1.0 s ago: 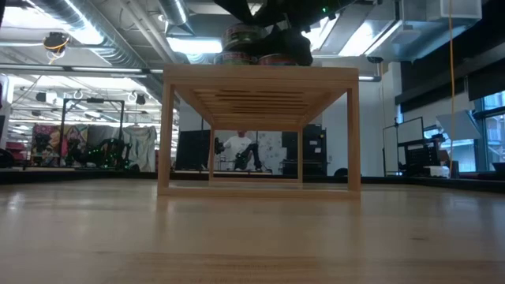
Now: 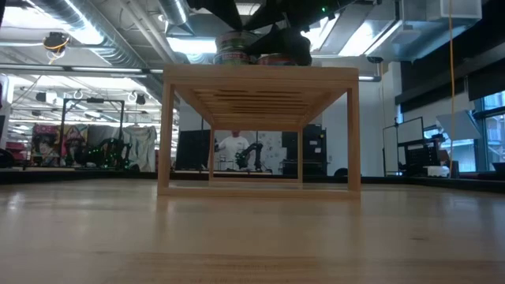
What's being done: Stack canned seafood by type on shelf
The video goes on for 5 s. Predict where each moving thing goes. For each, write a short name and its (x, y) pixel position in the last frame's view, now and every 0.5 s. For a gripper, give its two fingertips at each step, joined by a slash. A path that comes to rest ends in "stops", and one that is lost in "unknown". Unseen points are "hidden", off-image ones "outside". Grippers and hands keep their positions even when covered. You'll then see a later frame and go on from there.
robot's left gripper: (242, 30)/(242, 30) (234, 34)/(234, 34) (234, 28)/(234, 28) outside outside outside outside (157, 52)/(157, 51) (148, 87)/(148, 87) stops
robot's right gripper: (246, 47)/(244, 25) (247, 45)/(245, 23) (253, 39)/(253, 15) outside outside outside outside/(406, 15) (409, 37)/(392, 60) (422, 47)/(400, 72) (419, 66)/(398, 85) (407, 54)/(390, 70)

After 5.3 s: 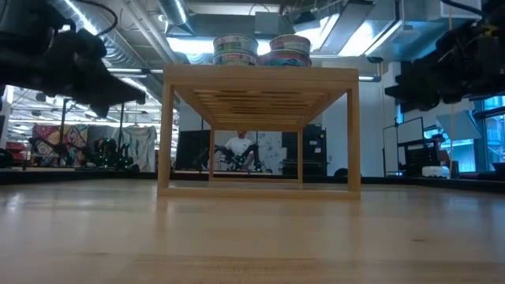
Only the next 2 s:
robot's left gripper: (146, 93)/(146, 93) (138, 121)/(138, 120) (141, 115)/(140, 115) (141, 83)/(140, 83) (139, 75)/(138, 75)

